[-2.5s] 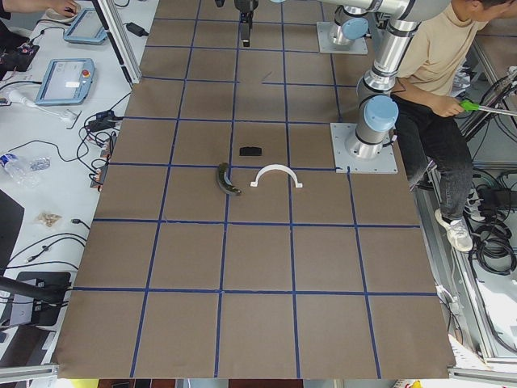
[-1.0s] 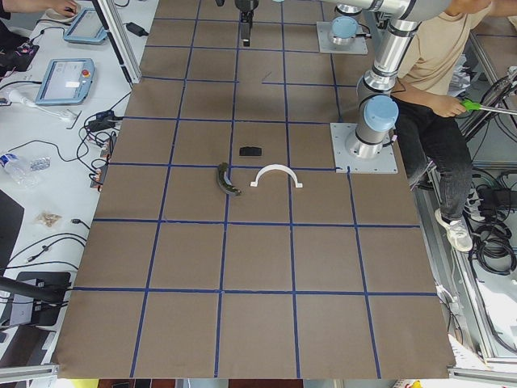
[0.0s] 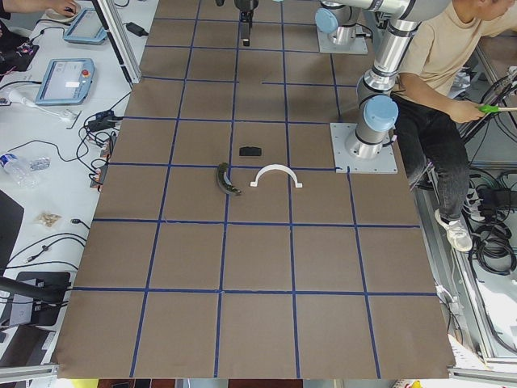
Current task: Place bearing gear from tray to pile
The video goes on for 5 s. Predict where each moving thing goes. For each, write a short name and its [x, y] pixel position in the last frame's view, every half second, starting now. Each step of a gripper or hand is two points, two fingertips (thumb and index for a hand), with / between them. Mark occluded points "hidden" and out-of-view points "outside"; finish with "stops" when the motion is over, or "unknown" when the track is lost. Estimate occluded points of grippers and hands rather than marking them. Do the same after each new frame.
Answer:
hand of person in beige shirt on the left: [480, 107]/[484, 115] [475, 106]/[479, 114] [484, 103]/[488, 111] [494, 100]/[498, 108] [505, 97]/[508, 105] [505, 96]/[509, 104] [505, 96]/[508, 104] [506, 96]/[509, 104] [508, 96]/[511, 104] outside outside
robot's right gripper: outside outside outside outside outside outside outside outside outside outside [240, 16]/[241, 14]

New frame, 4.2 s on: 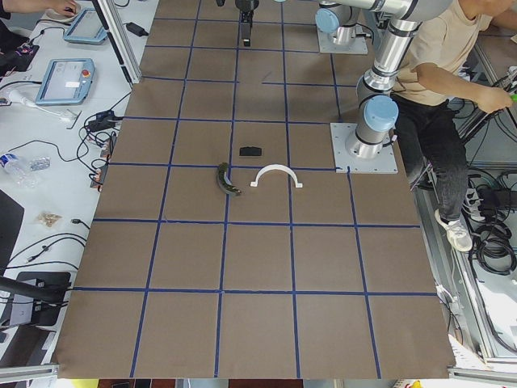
robot's left gripper: [247, 47]/[249, 29] [247, 47]/[249, 30] [247, 47]/[249, 30] [247, 48]/[249, 30] [247, 49]/[249, 31] [246, 50]/[248, 33] [236, 67]/[239, 49] [238, 80]/[241, 66] [245, 88]/[246, 73] [250, 90]/[252, 77] [250, 92]/[252, 79]
robot's right gripper: outside outside [243, 32]/[243, 30] [250, 65]/[251, 63] [252, 77]/[253, 75] [249, 75]/[253, 66] [246, 38]/[247, 27] [248, 8]/outside outside outside outside

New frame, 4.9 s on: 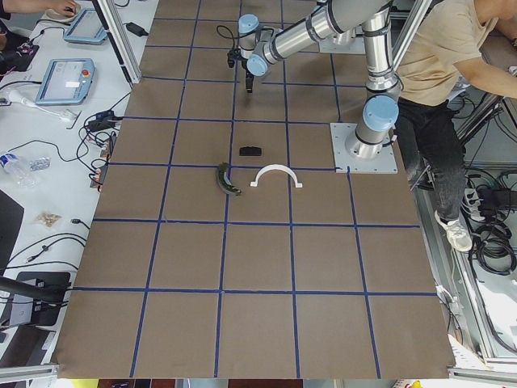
small black bearing gear: [250, 89] [247, 89] [245, 90] [242, 91] [237, 118] [231, 146] [236, 158] stops
robot's left gripper: [251, 92]/[252, 79] [250, 92]/[251, 83] [250, 91]/[251, 87] [243, 92]/[244, 88] [237, 111]/[238, 107] [239, 151]/[240, 146] [238, 162]/[239, 157] [236, 163]/[239, 150] [228, 138]/[233, 120] [237, 94]/[239, 74] [248, 70]/[250, 51]

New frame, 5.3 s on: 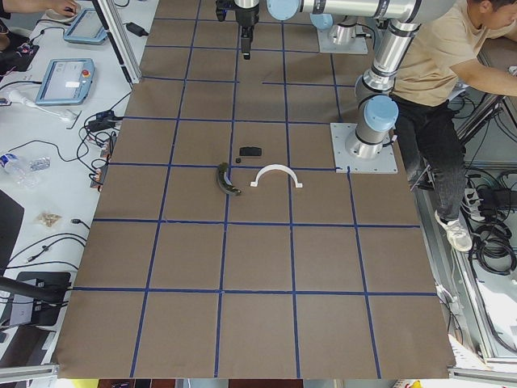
small black bearing gear: hidden hidden hidden hidden hidden hidden hidden hidden [254, 58] [250, 68] [251, 78]
robot's right gripper: outside outside outside outside outside [247, 5]/[245, 3] [249, 20]/[248, 18] [255, 42]/[255, 40] [254, 61]/[254, 58] [251, 70]/[251, 68] [254, 76]/[254, 73]

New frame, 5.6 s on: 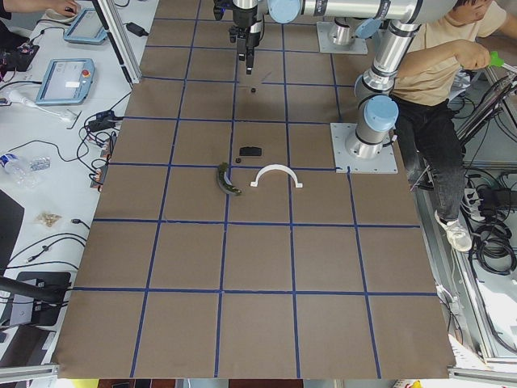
small black bearing gear: [253, 90] [253, 90] [253, 90] [253, 90] [253, 90] [253, 90] [252, 90] [251, 90] [250, 92] [244, 114] [240, 136]
hand of person in beige shirt on the left: [489, 55]/[488, 64] [467, 74]/[465, 85] [446, 93]/[443, 105] [437, 104]/[435, 116] [431, 113]/[430, 124] [425, 123]/[426, 132] [424, 125]/[424, 134] stops
hand of person in beige shirt on the right: outside outside [448, 82]/[449, 91] [444, 89]/[446, 99] [440, 97]/[442, 108] [435, 105]/[439, 117] [437, 104]/[440, 115] [441, 100]/[442, 110] [444, 96]/[444, 106] stops
robot's left gripper: [242, 61]/[246, 44] [240, 60]/[243, 43] [241, 67]/[242, 51] [241, 72]/[241, 57] [247, 87]/[248, 73] [252, 96]/[253, 83] [253, 97]/[254, 85] [254, 95]/[254, 87] [250, 91]/[251, 88] [240, 105]/[241, 101] [242, 140]/[243, 136]
robot's right gripper: [249, 74]/[249, 67] [248, 42]/[244, 33] [247, 9]/outside outside outside outside outside outside outside outside outside

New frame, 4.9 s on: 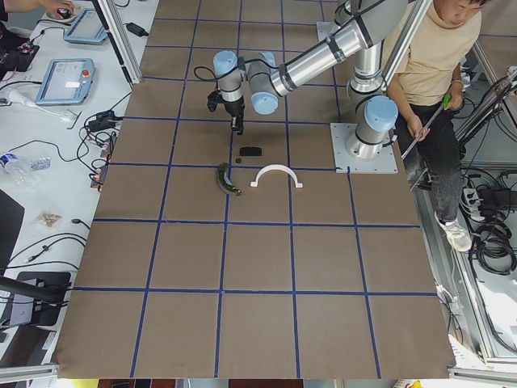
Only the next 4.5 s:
small black bearing gear: [239, 133] [244, 152] [247, 159] stops
hand of person in beige shirt on the right: [446, 99]/[445, 108] [446, 99]/[445, 108] [455, 78]/[456, 83] [470, 45]/[473, 43] [481, 19]/[487, 12] [478, 28]/[484, 22] [475, 36]/[481, 32] [456, 67]/[461, 69] [432, 104]/[436, 113] [432, 104]/[436, 113]
hand of person in dark clothing: [60, 18]/[72, 13] [59, 18]/[72, 14] [47, 21]/[58, 18] [27, 25]/[37, 24] [11, 28]/[19, 30] outside outside outside outside outside
robot's left gripper: [241, 133]/[242, 129] [247, 161]/[248, 156] [249, 158]/[250, 154] [250, 158]/[251, 154] [250, 161]/[251, 157] [248, 165]/[249, 150] [238, 134]/[240, 115] [246, 67]/[246, 50] [247, 53]/[248, 37] [240, 56]/[241, 40]

